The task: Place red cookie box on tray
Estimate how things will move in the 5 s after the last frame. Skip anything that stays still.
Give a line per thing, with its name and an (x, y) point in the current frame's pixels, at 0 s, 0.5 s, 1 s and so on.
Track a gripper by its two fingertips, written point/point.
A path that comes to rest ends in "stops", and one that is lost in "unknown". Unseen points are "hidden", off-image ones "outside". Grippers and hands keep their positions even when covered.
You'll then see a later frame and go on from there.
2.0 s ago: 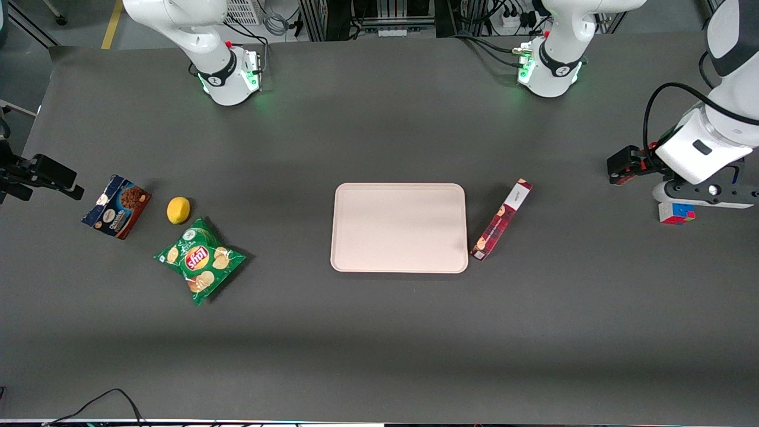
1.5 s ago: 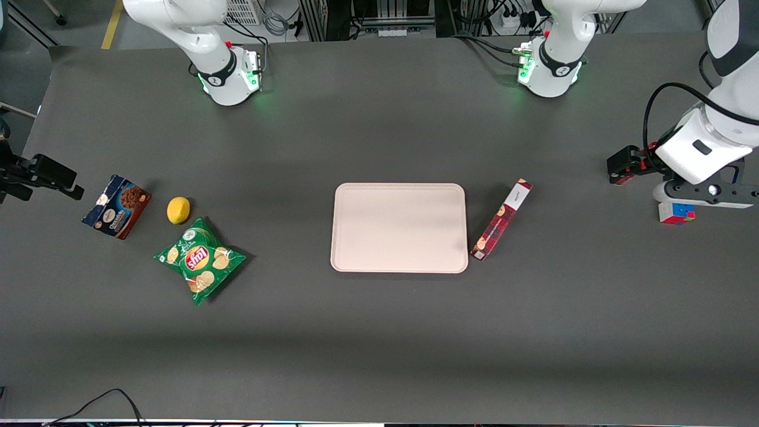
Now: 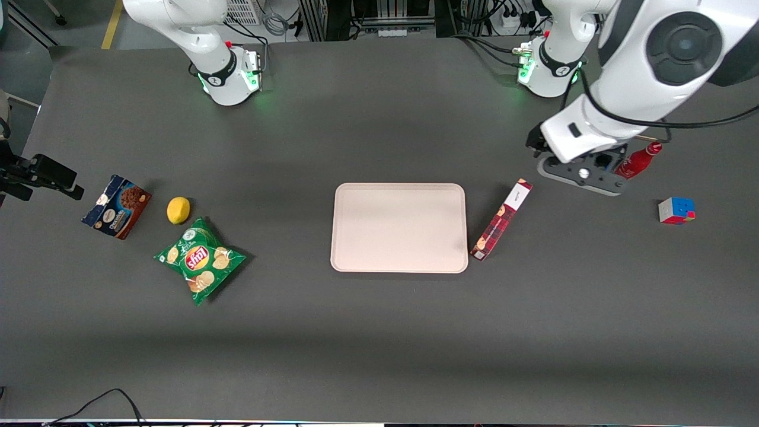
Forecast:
red cookie box: (502, 219) (502, 219) (502, 219) (502, 219) (502, 219) (502, 219) (502, 219) (501, 219) (501, 219) (501, 216) (502, 200)
gripper: (537, 154)/(583, 167) (526, 151)/(568, 169) (526, 160)/(559, 189) (514, 176)/(544, 202) (504, 189)/(532, 212) (491, 196)/(518, 217) (487, 204)/(512, 224) (492, 207)/(517, 228) (490, 213)/(510, 230) (495, 221)/(505, 229) (531, 208)/(544, 217)

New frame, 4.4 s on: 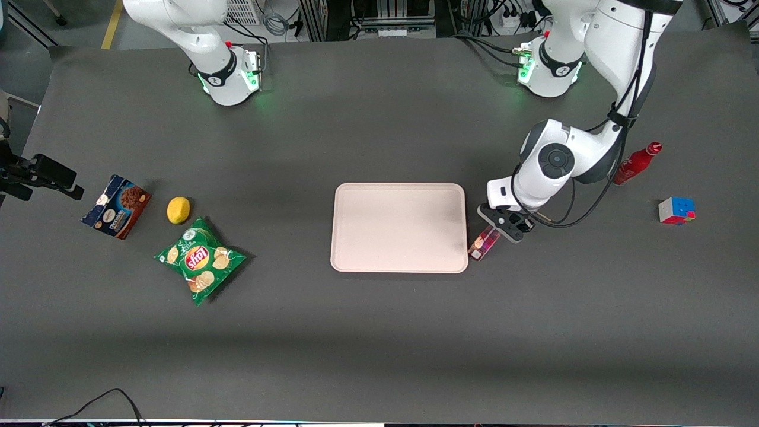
red cookie box: (500, 219) (502, 203) (503, 187) (499, 176) (468, 190) (448, 207) (446, 218) (443, 221) stops
gripper: (494, 220)/(504, 228) (523, 215)/(535, 223) (542, 183)/(557, 192) (478, 175)/(495, 177) (446, 185)/(461, 186) (437, 209)/(451, 210) (436, 219)/(448, 220) (435, 222)/(447, 223) (434, 223)/(446, 224) (433, 225)/(446, 225) (425, 224)/(455, 226)

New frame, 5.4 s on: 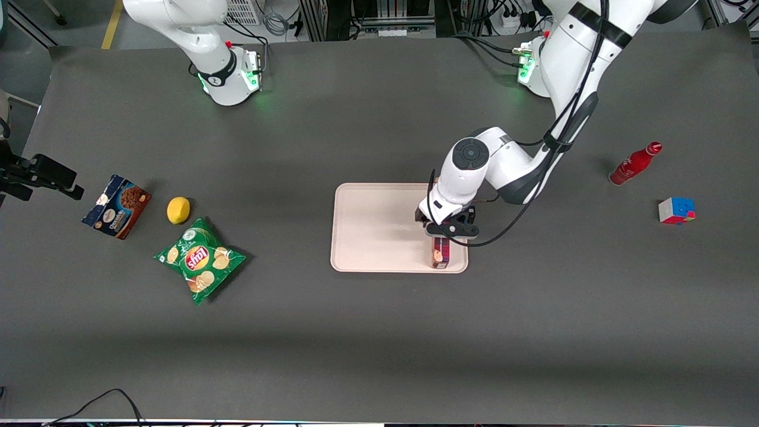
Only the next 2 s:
gripper: (425, 225)/(456, 226) (429, 228)/(463, 230) (457, 208)/(496, 215) (562, 176)/(612, 184) (615, 174)/(665, 177)

